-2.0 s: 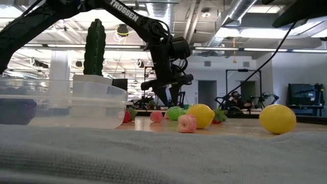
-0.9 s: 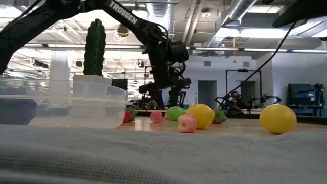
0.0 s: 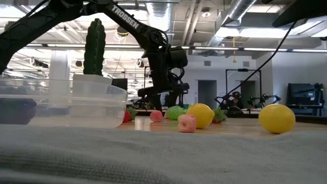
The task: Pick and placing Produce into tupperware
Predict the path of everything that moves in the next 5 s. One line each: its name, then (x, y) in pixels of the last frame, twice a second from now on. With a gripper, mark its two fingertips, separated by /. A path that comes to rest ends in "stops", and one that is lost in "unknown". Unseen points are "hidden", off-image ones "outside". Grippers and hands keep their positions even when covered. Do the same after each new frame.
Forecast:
pink round toy fruit: (168, 114) (168, 114) (168, 114) (167, 114) (166, 114) (165, 114) (165, 114) (165, 114) (168, 108) (174, 90) (179, 67)
robot's left gripper: (162, 114)/(173, 114) (162, 114)/(173, 114) (162, 114)/(170, 114) (161, 115)/(167, 115) (162, 115)/(170, 114) (163, 114)/(175, 113) (162, 115)/(167, 115) (162, 116)/(165, 116) (168, 110)/(172, 109) (176, 89)/(179, 88) (178, 67)/(180, 66)

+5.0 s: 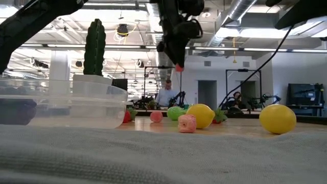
pink round toy fruit: (179, 67) (169, 42) (158, 18) (134, 20) (96, 40) (79, 61) (61, 83) (77, 114) (96, 116) (90, 117) (90, 117)
robot's left gripper: (178, 67)/(180, 66) (162, 50)/(163, 49) (157, 18)/(157, 16) (142, 10)/(142, 8) (96, 42)/(96, 41) (64, 62)/(63, 59) (64, 84)/(63, 82) (72, 86)/(69, 78) (110, 78)/(113, 74) (112, 92)/(121, 86) (111, 104)/(127, 97)
robot's right gripper: (268, 5)/(277, 28) (269, 4)/(278, 28) outside/(287, 24) outside/(299, 19) outside/(297, 19) (284, 1)/(287, 26) (267, 7)/(271, 29) (267, 8)/(270, 29) (267, 9)/(270, 30) (268, 8)/(271, 29) (270, 11)/(272, 31)

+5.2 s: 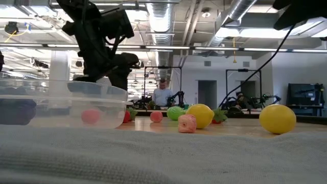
robot's left gripper: (108, 112)/(125, 104) (114, 119)/(133, 111) (116, 118)/(134, 111) (116, 118)/(134, 111) (117, 117)/(136, 110) (117, 117)/(136, 110) (121, 116)/(136, 109) (116, 117)/(132, 112) (123, 121)/(138, 121) (120, 121)/(134, 122) (116, 121)/(130, 122)
robot's right gripper: (276, 8)/(276, 29) (279, 6)/(279, 28) (279, 6)/(279, 28) (279, 6)/(278, 28) (279, 7)/(278, 28) (279, 7)/(278, 28) (279, 16)/(280, 35) (280, 20)/(280, 39) (295, 12)/(291, 35) (297, 11)/(294, 35) (297, 10)/(293, 34)

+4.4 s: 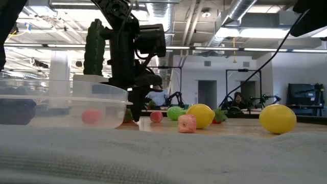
red toy strawberry: (123, 116) (122, 116) (121, 116) (121, 116) (122, 104) (120, 65) (101, 44) (63, 46) (54, 67) (46, 86) (52, 95)
robot's left gripper: (121, 121)/(135, 122) (116, 121)/(130, 122) (118, 122)/(127, 122) (118, 122)/(126, 122) (121, 110)/(128, 110) (127, 69)/(134, 65) (107, 50)/(112, 43) (71, 58)/(75, 50) (62, 77)/(65, 71) (57, 95)/(58, 92) (53, 98)/(54, 94)
robot's right gripper: (297, 11)/(294, 35) (297, 10)/(293, 34) (297, 9)/(293, 34) (297, 10)/(293, 34) (297, 11)/(293, 35) (297, 11)/(293, 35) (297, 13)/(293, 36) (289, 18)/(288, 39) (284, 19)/(284, 39) stops

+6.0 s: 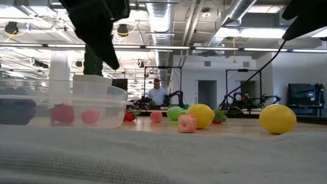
red toy strawberry: (129, 116) (129, 116) (129, 116) (129, 116) (129, 116) (129, 116) (129, 116) (130, 116) (133, 113) (143, 77) (136, 49)
robot's left gripper: (117, 69)/(118, 69) (127, 88)/(128, 86) (126, 92)/(126, 90) (123, 104)/(122, 102) (129, 112)/(128, 111) (131, 119)/(130, 117) (129, 119)/(128, 118) (129, 119)/(129, 118) (132, 117)/(133, 115) (145, 84)/(145, 81) (142, 45)/(142, 40)
robot's right gripper: (285, 18)/(285, 39) (284, 17)/(284, 38) (286, 16)/(285, 37) (279, 18)/(280, 39) (280, 18)/(282, 39) (280, 19)/(283, 40) (280, 19)/(283, 40) (280, 18)/(283, 40) (280, 18)/(283, 40) (280, 19)/(283, 40) (281, 20)/(283, 41)

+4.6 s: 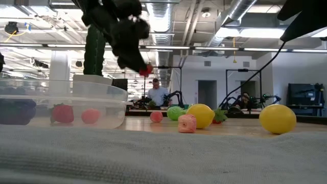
red toy strawberry: (146, 70) (134, 44) (117, 26) (93, 20) (65, 34) (46, 71) (47, 86) (48, 96) (49, 107) (50, 115) (50, 115)
robot's left gripper: (146, 74)/(146, 70) (139, 43)/(139, 37) (119, 32)/(117, 23) (92, 25)/(89, 13) (67, 46)/(62, 37) (46, 82)/(39, 79) (51, 93)/(49, 90) (59, 96)/(56, 94) (60, 96)/(57, 94) (68, 83)/(63, 76) (114, 61)/(116, 54)
robot's right gripper: (280, 19)/(283, 40) (281, 21)/(283, 41) (282, 23)/(283, 42) (278, 25)/(279, 42) (271, 26)/(273, 42) (269, 26)/(272, 42) (270, 26)/(272, 42) (271, 26)/(273, 42) (270, 26)/(273, 42) (270, 26)/(273, 42) (263, 27)/(267, 43)

